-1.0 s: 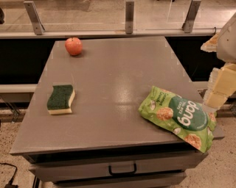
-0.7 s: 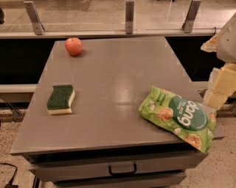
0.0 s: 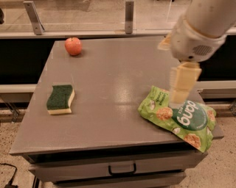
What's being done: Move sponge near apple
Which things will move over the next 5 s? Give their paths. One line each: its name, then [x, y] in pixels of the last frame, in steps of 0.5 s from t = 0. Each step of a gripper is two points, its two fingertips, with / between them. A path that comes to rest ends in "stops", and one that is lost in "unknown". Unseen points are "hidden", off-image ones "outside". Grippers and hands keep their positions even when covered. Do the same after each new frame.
green and yellow sponge: [61, 100] [61, 100] [61, 100] [61, 100] [61, 100] [61, 100] [61, 100] [61, 100] [61, 100] [62, 95] [60, 81]
robot gripper: [174, 107]/[159, 48] [143, 110]/[121, 56] [112, 112]/[83, 65] [98, 108]/[60, 70] [92, 106]/[48, 76] [89, 105]/[41, 81] [86, 104]/[34, 87] [87, 103]/[34, 90] [79, 103]/[47, 97] [72, 97]/[53, 91] [70, 83]/[53, 75]

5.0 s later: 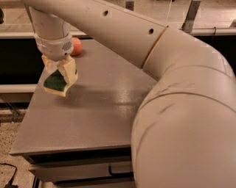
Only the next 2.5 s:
green and yellow sponge: [60, 81] [63, 61] [71, 51] [81, 51] [85, 53] [86, 55]
robot gripper: [70, 83]/[53, 75] [71, 65]/[58, 55] [77, 55]/[67, 44] [85, 56]/[78, 44] [88, 58]/[83, 46] [88, 61]/[84, 49]

